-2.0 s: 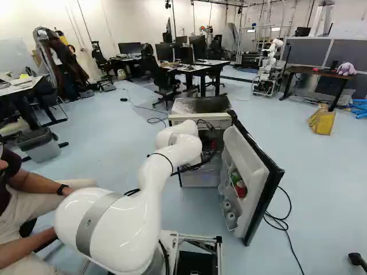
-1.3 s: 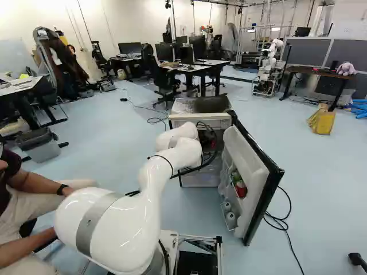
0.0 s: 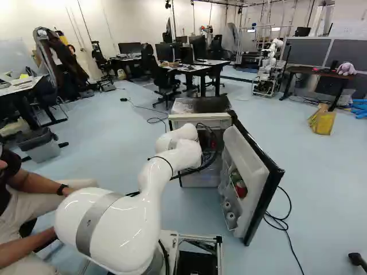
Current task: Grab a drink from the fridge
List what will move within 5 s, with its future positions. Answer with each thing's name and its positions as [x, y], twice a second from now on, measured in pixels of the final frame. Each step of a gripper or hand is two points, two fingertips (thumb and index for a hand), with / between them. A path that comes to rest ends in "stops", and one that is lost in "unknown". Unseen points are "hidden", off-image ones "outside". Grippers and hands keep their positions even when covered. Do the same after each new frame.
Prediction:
robot's right gripper: [199, 137]/[207, 137] [201, 137]/[205, 137] [201, 137]/[205, 138] [201, 139]/[205, 139] [201, 141]/[205, 141] [201, 143]/[205, 144] [200, 147]/[205, 147] [200, 150]/[205, 150] [202, 150]/[203, 150] [201, 150]/[205, 151] [195, 150]/[210, 152]

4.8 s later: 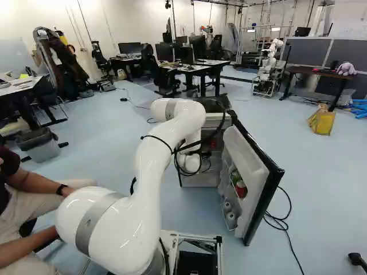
robot's right gripper: [197, 150]/[208, 151] [195, 150]/[210, 152] [195, 147]/[211, 148] [195, 145]/[211, 147] [195, 143]/[211, 144] [196, 143]/[210, 144] [198, 142]/[208, 143] [198, 142]/[208, 143] [198, 141]/[209, 141] [199, 139]/[209, 140] [202, 139]/[207, 139]

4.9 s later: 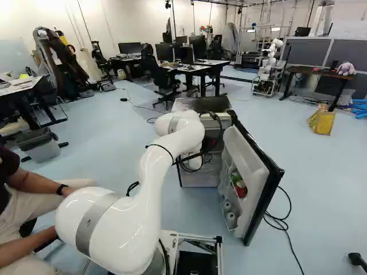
red soda can: hidden hidden hidden hidden hidden hidden [198, 144] [197, 144] [196, 142] [195, 139] [195, 135]
hand on the right: [76, 203]/[89, 199] [76, 203]/[89, 199] [76, 203]/[89, 199] [74, 202]/[88, 198] [68, 202]/[84, 197] [60, 202]/[78, 196] [54, 201]/[73, 195] [54, 201]/[72, 195] [55, 201]/[72, 195] stops
robot's right gripper: [201, 139]/[207, 139] [202, 138]/[207, 139] [201, 139]/[207, 139] [200, 142]/[206, 143] [198, 143]/[204, 144] [196, 143]/[202, 144] [195, 144]/[201, 144] [194, 144]/[200, 145] [193, 142]/[200, 143] [193, 138]/[200, 139] [193, 133]/[200, 134]

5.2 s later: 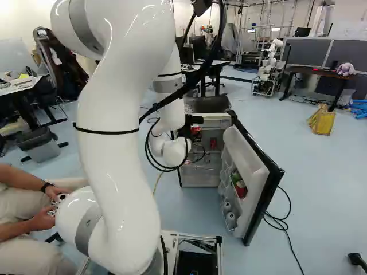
red soda can: [195, 133] [194, 126] [194, 123] [195, 118] [195, 114] [195, 108] [195, 103] [196, 100] [196, 100] [197, 101] [196, 105]
robot's right gripper: [193, 131]/[200, 131] [193, 125]/[200, 126] [193, 122]/[200, 122] [193, 119]/[200, 119] [193, 115]/[200, 115] [193, 107]/[200, 107] [193, 101]/[200, 101] [194, 101]/[201, 101] [194, 99]/[201, 99] [194, 101]/[201, 101] [194, 103]/[201, 103]

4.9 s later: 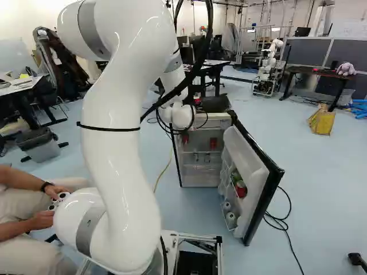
robot's right gripper: [194, 103]/[201, 103] [189, 104]/[206, 103] [186, 106]/[206, 106] [185, 106]/[207, 106] [190, 109]/[213, 109] [196, 111]/[220, 113] [201, 114]/[225, 117] [205, 116]/[230, 120] [209, 119]/[235, 124] [213, 122]/[240, 127] [218, 124]/[246, 131]

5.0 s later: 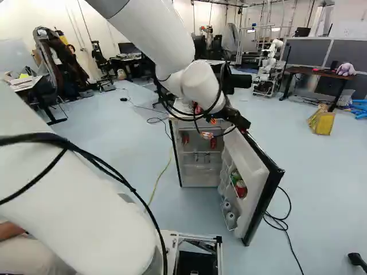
robot's right gripper: [218, 124]/[246, 131] [222, 126]/[251, 134] [225, 129]/[255, 139] [231, 129]/[261, 140] [239, 127]/[269, 138] [247, 127]/[276, 139] [253, 128]/[282, 142] [258, 130]/[284, 147] [252, 135]/[274, 154] [255, 134]/[277, 154] [262, 134]/[284, 154]

